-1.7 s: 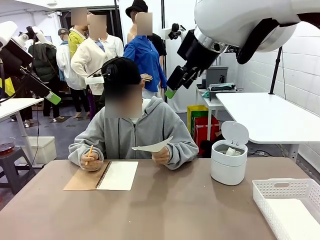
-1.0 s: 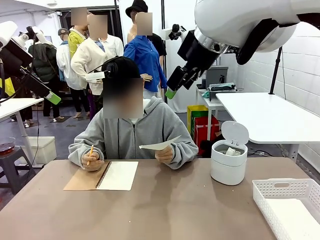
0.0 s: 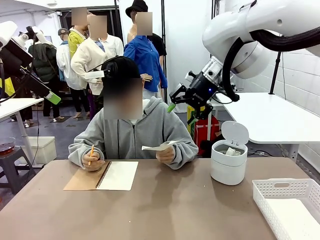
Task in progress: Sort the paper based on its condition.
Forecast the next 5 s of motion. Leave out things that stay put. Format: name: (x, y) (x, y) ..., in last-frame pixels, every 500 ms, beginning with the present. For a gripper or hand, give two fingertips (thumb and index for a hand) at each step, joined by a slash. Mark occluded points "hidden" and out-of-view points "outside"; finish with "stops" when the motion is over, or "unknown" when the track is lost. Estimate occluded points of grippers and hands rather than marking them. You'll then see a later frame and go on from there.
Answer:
white sheet of notebook paper: (161, 146) (161, 146) (162, 146) (162, 146) (162, 146) (162, 144) (162, 143) (165, 143) (183, 129) (211, 122) (231, 125)
orange pencil: (91, 156) (91, 156) (91, 156) (91, 156) (92, 156) (92, 156) (92, 156) (92, 156) (92, 156) (93, 158) (97, 160)
hand on the left: (97, 158)/(102, 163) (97, 158)/(103, 163) (97, 158)/(103, 163) (98, 158)/(103, 163) (98, 158)/(103, 163) (98, 158)/(103, 163) (98, 158)/(103, 163) (97, 158)/(103, 163) (97, 158)/(103, 163) (98, 161)/(102, 166) (102, 164)/(104, 169)
hand on the right: (165, 145)/(157, 152) (165, 145)/(157, 152) (165, 145)/(158, 152) (165, 145)/(158, 152) (165, 145)/(158, 152) (165, 145)/(158, 152) (165, 145)/(158, 152) (139, 139)/(135, 142) (132, 114)/(123, 114) (129, 153)/(123, 159) (127, 175)/(123, 184)
robot's right gripper: (187, 126)/(168, 113) (188, 127)/(168, 114) (185, 140)/(169, 124) (183, 150)/(167, 132) (176, 152)/(162, 135) (168, 148)/(163, 140) (166, 145)/(166, 145) (166, 138)/(166, 138) (180, 122)/(180, 122) (213, 117)/(213, 117) (241, 122)/(241, 122)

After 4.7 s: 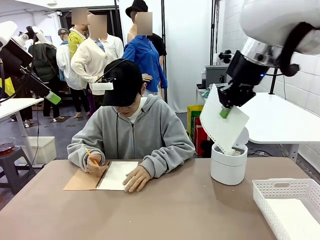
white sheet of notebook paper: (223, 120) (237, 129) (251, 137) (270, 150) (297, 178) (299, 195) (294, 195) (291, 197) (290, 208) (290, 211) (294, 212)
orange pencil: (93, 158) (100, 160) (107, 162) (114, 164) (116, 163) (111, 163) (109, 162) (109, 162) (113, 162) (116, 161) (112, 162)
hand on the left: (98, 163)/(101, 167) (105, 164)/(106, 169) (111, 166)/(112, 171) (118, 167)/(118, 172) (120, 166)/(121, 171) (115, 166)/(115, 171) (113, 166)/(113, 171) (113, 166)/(112, 170) (117, 165)/(118, 169) (120, 164)/(121, 168) (116, 165)/(116, 170)
robot's right gripper: (223, 117)/(223, 117) (254, 131)/(254, 131) (257, 134)/(257, 134) (275, 146)/(274, 146) (305, 180)/(305, 180) (303, 191)/(303, 191) (295, 193)/(295, 193) (295, 194)/(294, 194) (294, 208)/(294, 208) (298, 210)/(298, 210) (307, 214)/(297, 212)

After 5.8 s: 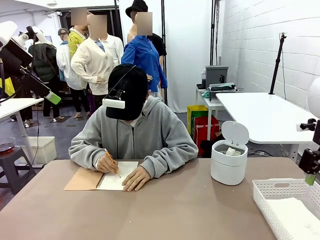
white sheet of notebook paper: (118, 175) (118, 175) (118, 175) (118, 175) (118, 175) (119, 172) (119, 168) (121, 166) (125, 161) (124, 161) (108, 161)
orange pencil: (113, 163) (115, 162) (110, 162) (98, 169) (94, 171) (95, 172) (96, 172) (96, 172) (96, 172) (102, 163) (87, 161)
hand on the left: (117, 166)/(118, 171) (119, 165)/(121, 170) (114, 165)/(115, 170) (100, 176)/(100, 182) (97, 177)/(96, 183) (98, 177)/(96, 184) (98, 178)/(97, 184) (98, 178)/(98, 184) (99, 178)/(98, 184) (109, 162)/(112, 171) (97, 158)/(100, 169)
hand on the right: (127, 176)/(122, 185) (127, 176)/(122, 185) (127, 176)/(122, 185) (113, 178)/(109, 190) (108, 178)/(103, 187) (115, 172)/(110, 174) (124, 172)/(126, 168) (128, 167)/(127, 169) (135, 160)/(131, 166) (136, 159)/(131, 165) (127, 152)/(126, 163)
robot's right gripper: outside/(311, 182) outside/(309, 175) outside/(299, 175) (270, 158)/(250, 165) (225, 117)/(210, 122) (194, 82)/(178, 84) (190, 71)/(173, 71) stops

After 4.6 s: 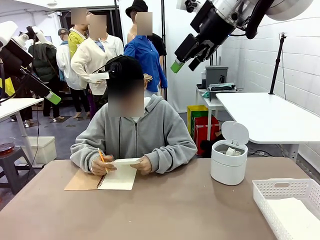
white sheet of notebook paper: (123, 161) (114, 167) (137, 190) (146, 176) (165, 147) (173, 148) (174, 143) (174, 143) (175, 143) stops
orange pencil: (103, 161) (87, 161) (87, 158) (87, 159) (88, 159) (91, 158) stops
hand on the left: (112, 158)/(115, 167) (96, 159)/(100, 167) (92, 159)/(99, 163) (93, 161)/(100, 164) (95, 161)/(101, 164) (97, 159)/(103, 163) stops
hand on the right: (136, 160)/(130, 166) (131, 157)/(131, 165) (148, 175)/(153, 174) (158, 170)/(159, 169) (168, 147)/(162, 153) (172, 147)/(166, 154) (173, 145)/(166, 150) stops
robot's right gripper: (190, 70)/(173, 71) (190, 70)/(173, 71) (190, 70)/(173, 71) (190, 70)/(173, 71) (190, 70)/(173, 71) (190, 70)/(173, 71) (190, 72)/(174, 73) (202, 109)/(182, 103) (210, 120)/(188, 106) (208, 122)/(186, 107) (201, 134)/(184, 115)

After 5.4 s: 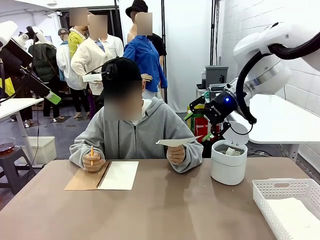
white sheet of notebook paper: (178, 142) (178, 142) (178, 142) (178, 142) (178, 142) (178, 141) (179, 135) (192, 117) (218, 99) (245, 96) (266, 104)
orange pencil: (92, 157) (92, 157) (92, 157) (92, 157) (92, 157) (92, 157) (92, 157) (94, 159) (103, 160) (111, 158) (112, 157)
hand on the left: (98, 158)/(104, 161) (99, 158)/(104, 161) (99, 158)/(104, 161) (99, 158)/(105, 161) (99, 158)/(105, 161) (99, 158)/(105, 161) (99, 159)/(104, 162) (99, 161)/(104, 166) (107, 163)/(111, 169) (117, 162)/(119, 166) (118, 161)/(119, 166)
hand on the right: (174, 143)/(168, 149) (174, 143)/(168, 149) (174, 143)/(168, 149) (174, 143)/(168, 149) (174, 143)/(168, 149) (174, 144)/(168, 149) (168, 148)/(163, 154) (150, 157)/(147, 162) (137, 164)/(133, 170) (134, 167)/(130, 176) (134, 167)/(130, 176)
robot's right gripper: (201, 141)/(185, 122) (200, 151)/(183, 132) (193, 151)/(178, 132) (187, 151)/(178, 139) (182, 146)/(181, 145) (182, 146)/(182, 145) (181, 132)/(181, 132) (189, 107)/(188, 107) (219, 91)/(219, 91) (248, 94)/(248, 94) (265, 100)/(265, 100)

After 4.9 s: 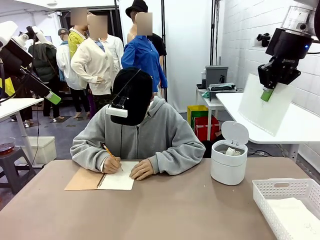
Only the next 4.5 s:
white sheet of notebook paper: (266, 104) (264, 104) (276, 120) (293, 151) (293, 174) (290, 185) (292, 195) (295, 204) (293, 205) (293, 209)
orange pencil: (112, 157) (112, 157) (111, 157) (112, 157) (111, 157) (109, 159) (108, 160) (107, 161) (107, 163) (110, 165)
hand on the left: (118, 161)/(119, 166) (118, 161)/(119, 166) (118, 161)/(119, 166) (118, 161)/(119, 166) (117, 162)/(117, 167) (115, 163)/(114, 169) (113, 165)/(113, 171) (112, 166)/(112, 172) (111, 168)/(111, 173) (114, 168)/(115, 173)
robot's right gripper: (265, 100)/(265, 100) (262, 99)/(262, 99) (276, 111)/(276, 111) (301, 145)/(301, 145) (296, 172)/(296, 172) (292, 183)/(292, 183) (293, 187)/(293, 187) (297, 198)/(297, 198) (296, 202)/(296, 202) (300, 209)/(297, 208)

